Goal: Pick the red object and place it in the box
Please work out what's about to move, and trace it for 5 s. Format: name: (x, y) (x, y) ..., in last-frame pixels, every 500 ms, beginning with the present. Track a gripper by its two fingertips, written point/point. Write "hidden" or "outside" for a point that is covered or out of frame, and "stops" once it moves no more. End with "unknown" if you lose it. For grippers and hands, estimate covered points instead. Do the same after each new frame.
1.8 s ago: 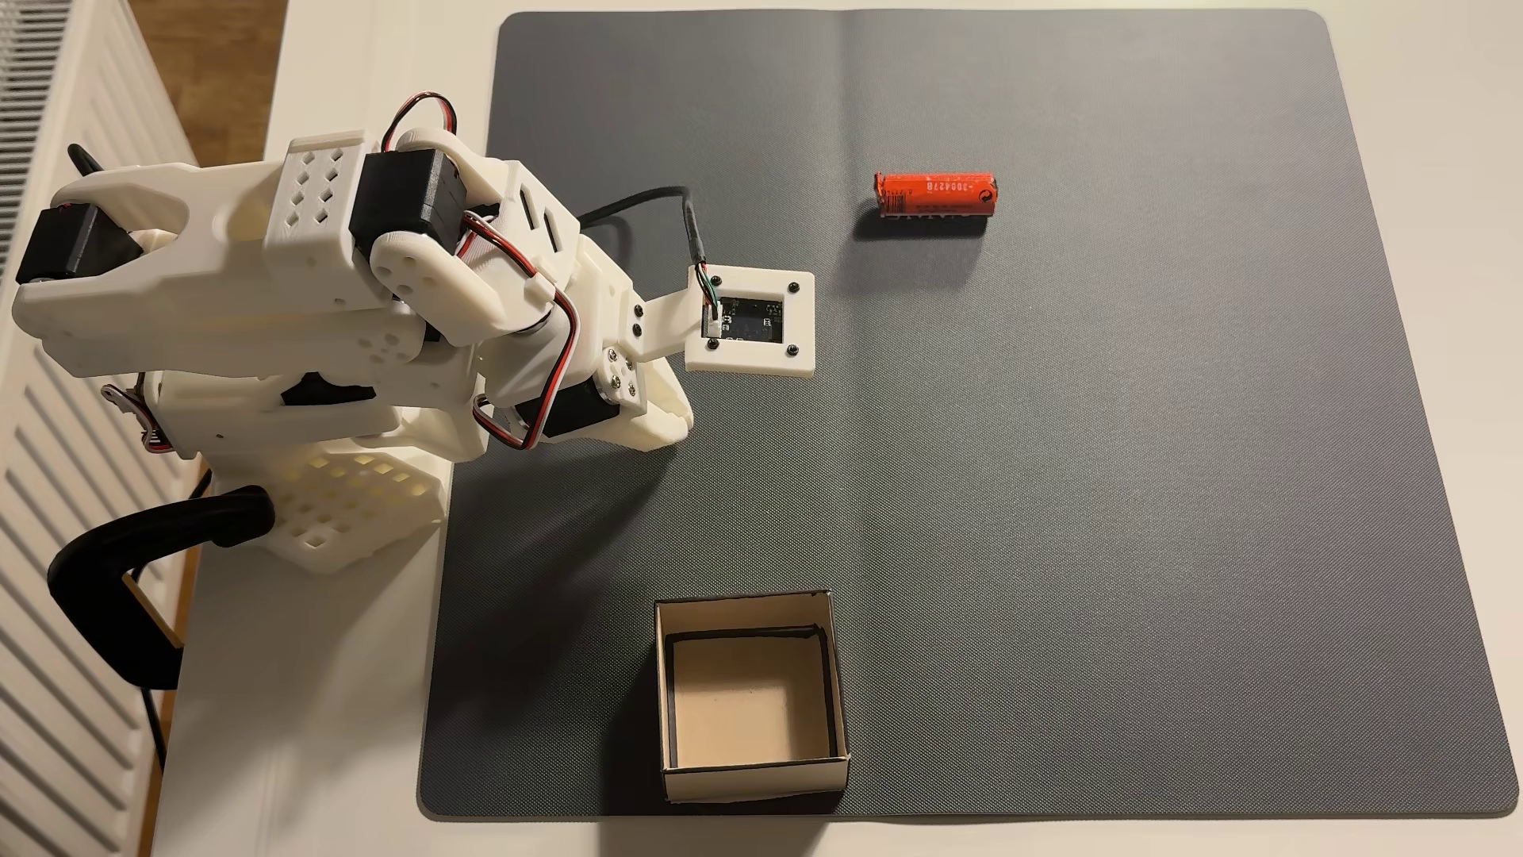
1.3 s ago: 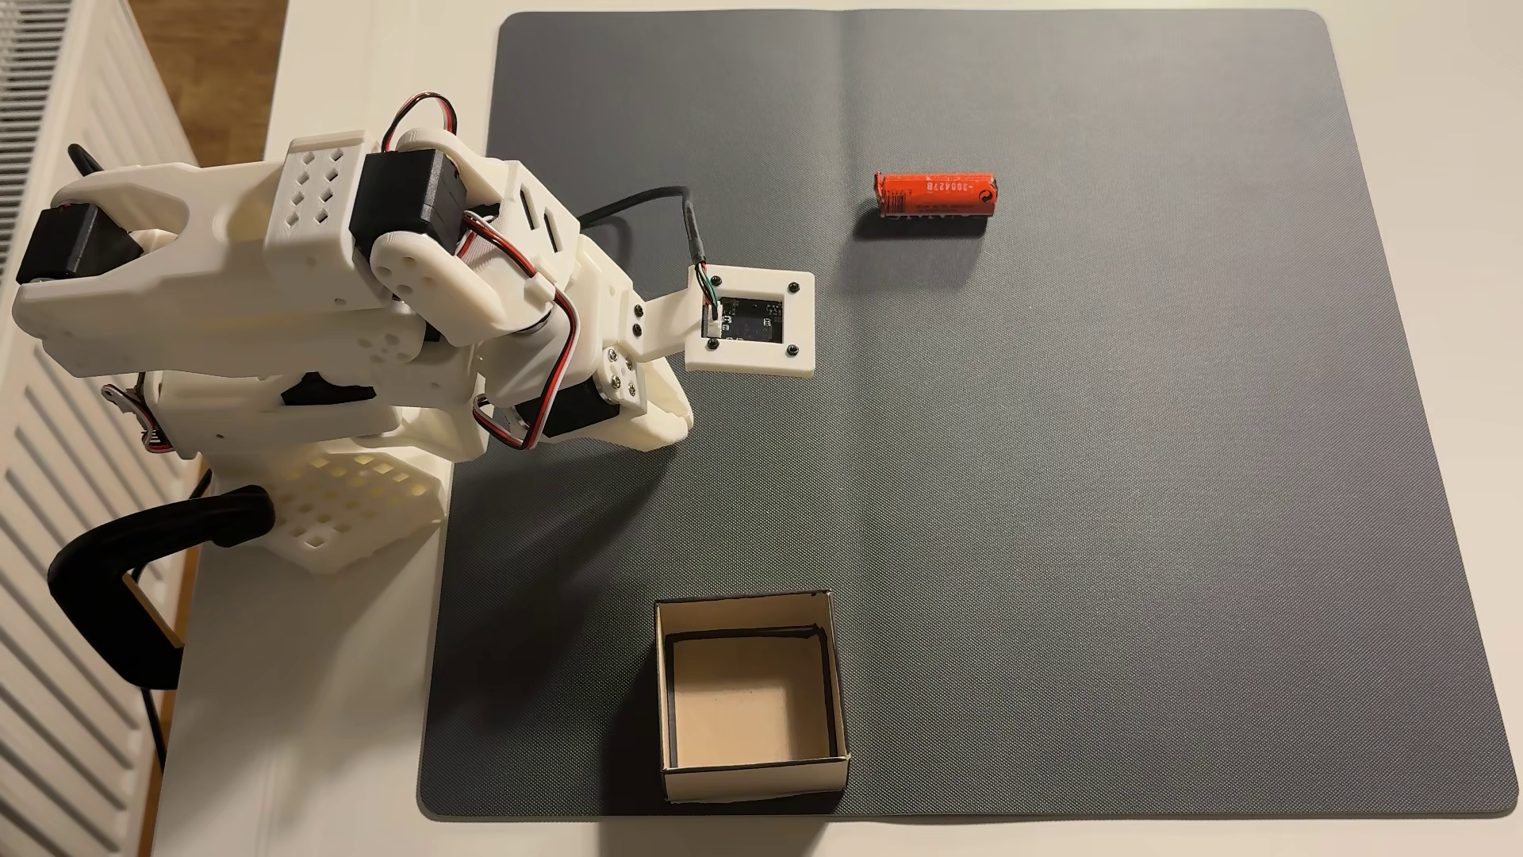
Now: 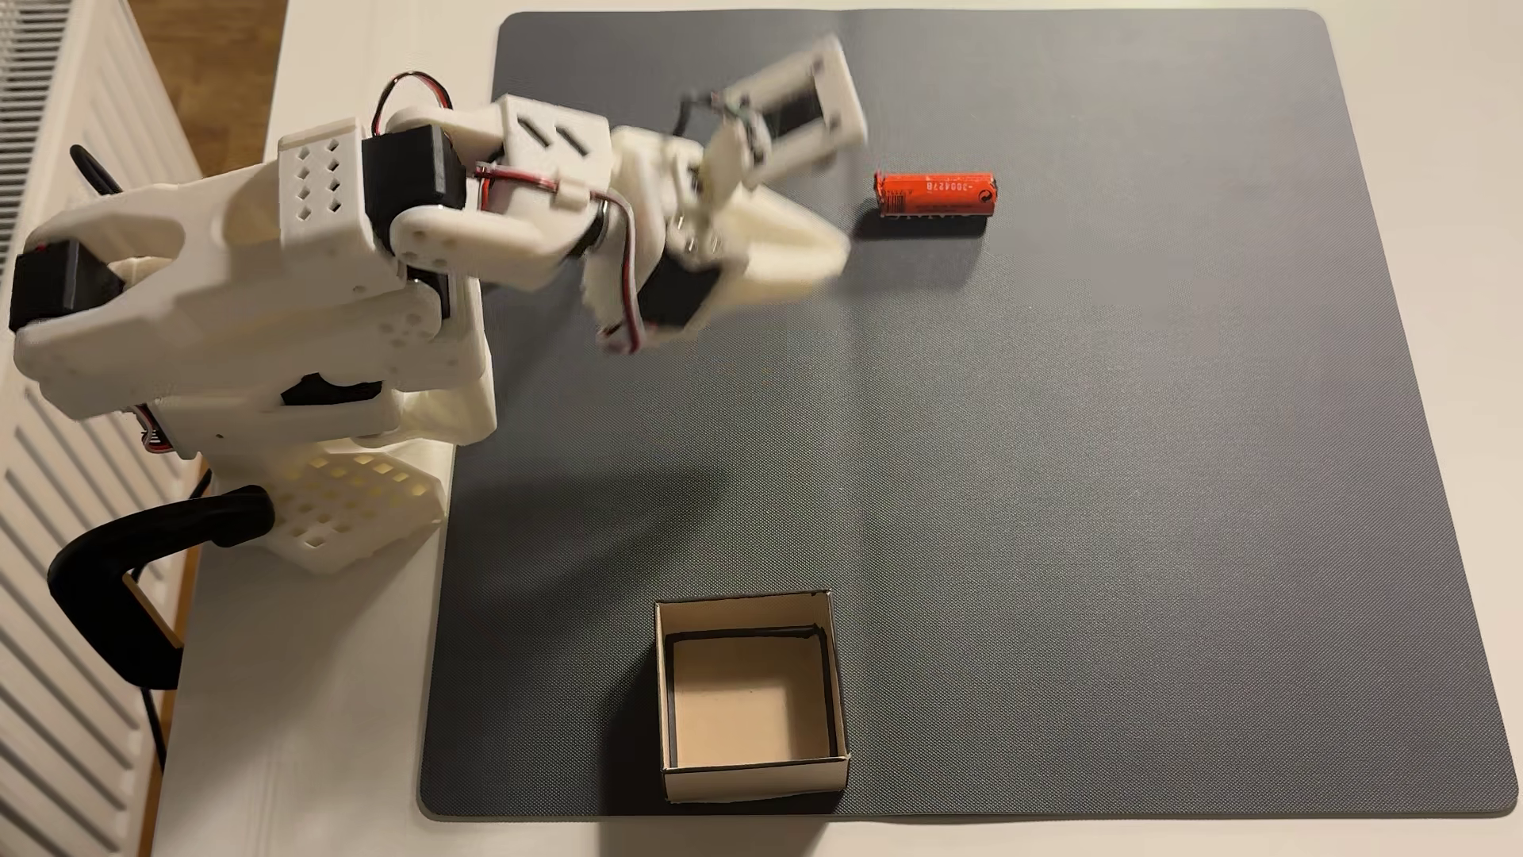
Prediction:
gripper: (887, 257)/(887, 257) (861, 128)/(861, 128) (876, 154)/(867, 159) (921, 168)/(858, 186) (964, 154)/(897, 170) (973, 161)/(907, 177) (993, 173)/(927, 187) (970, 182)/(905, 196) (966, 182)/(900, 196) (961, 191)/(933, 199) (977, 207)/(953, 215)

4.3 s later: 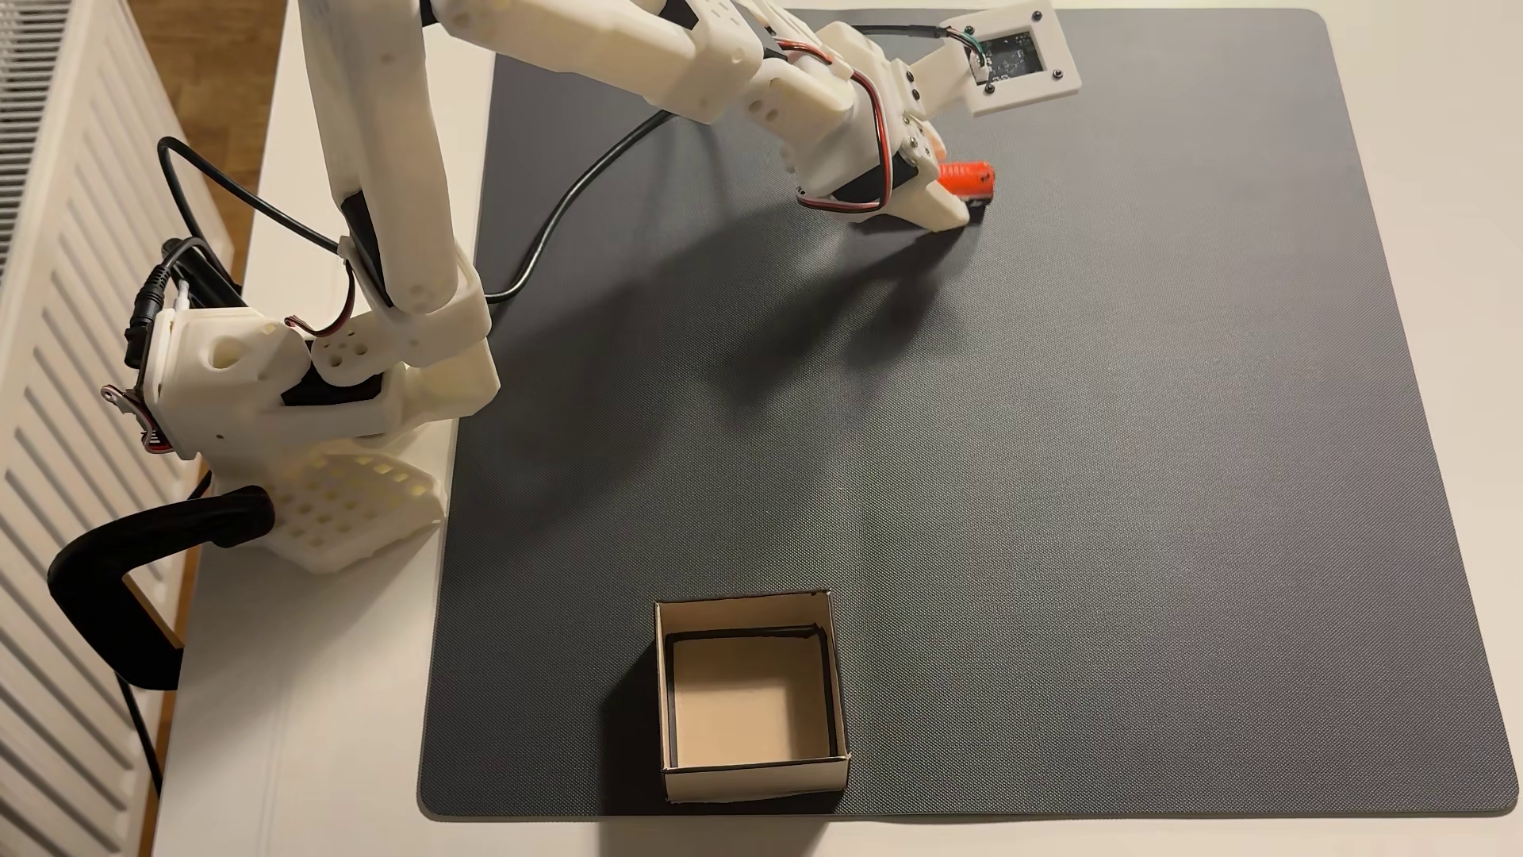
red cylindrical battery: (935, 186) (937, 182) (955, 169) (949, 252) (900, 371) (837, 470) (774, 568) (760, 676) (759, 740) stops
gripper: (964, 185)/(923, 194) (965, 197)/(940, 204) (993, 199)/(968, 209) (1011, 222)/(985, 237) (884, 509)/(862, 516) (806, 600)/(786, 605) (802, 602)/(785, 609) (805, 600)/(782, 609) (831, 556)/(810, 564) (896, 288)/(876, 300) (819, 378)/(793, 384)

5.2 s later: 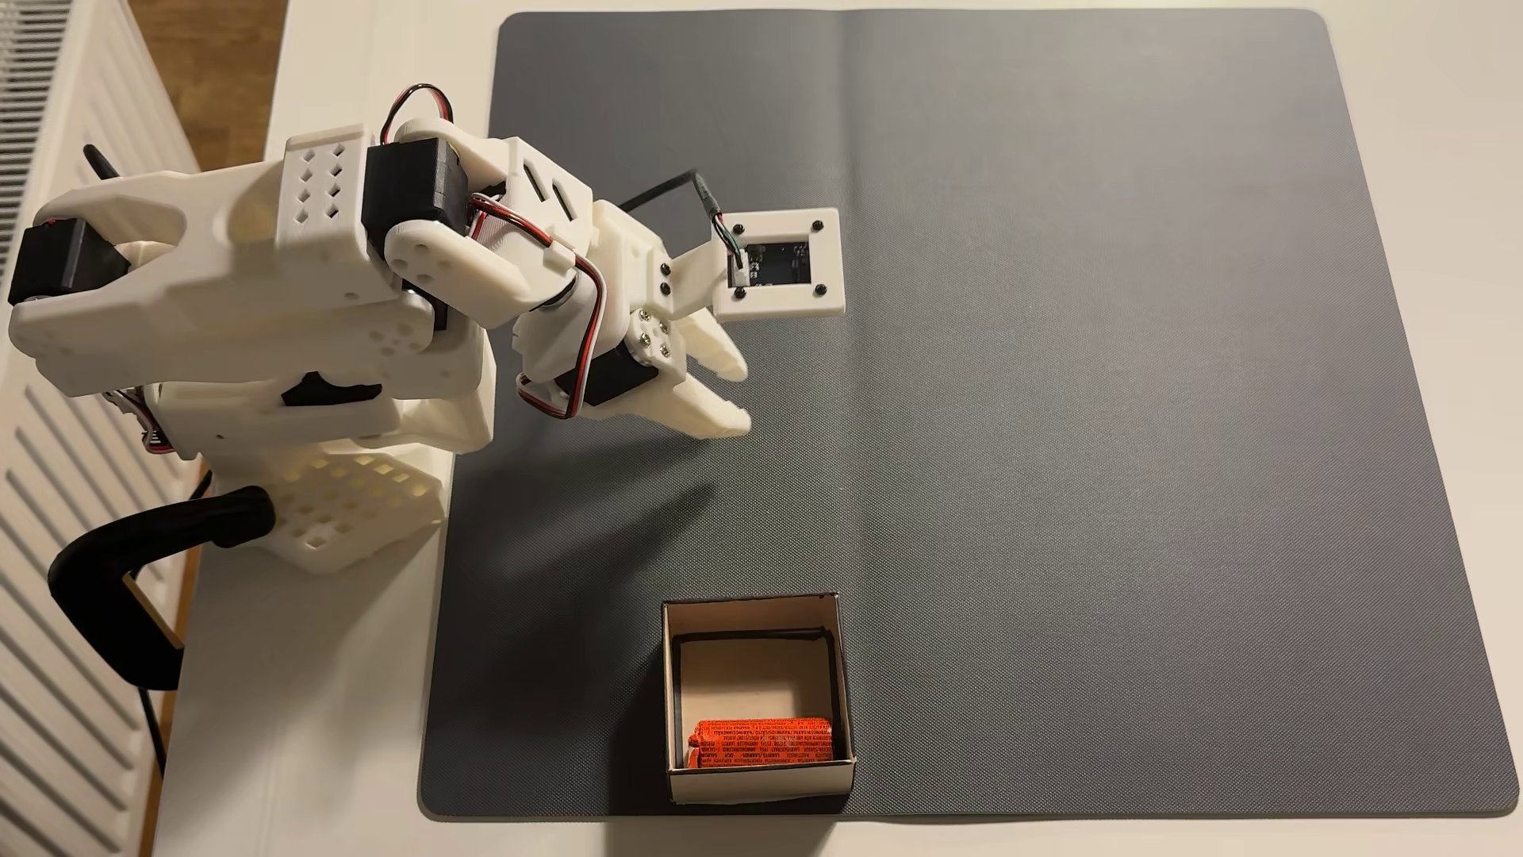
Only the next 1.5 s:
gripper: (782, 396)/(754, 401) (732, 415)/(701, 418) stops

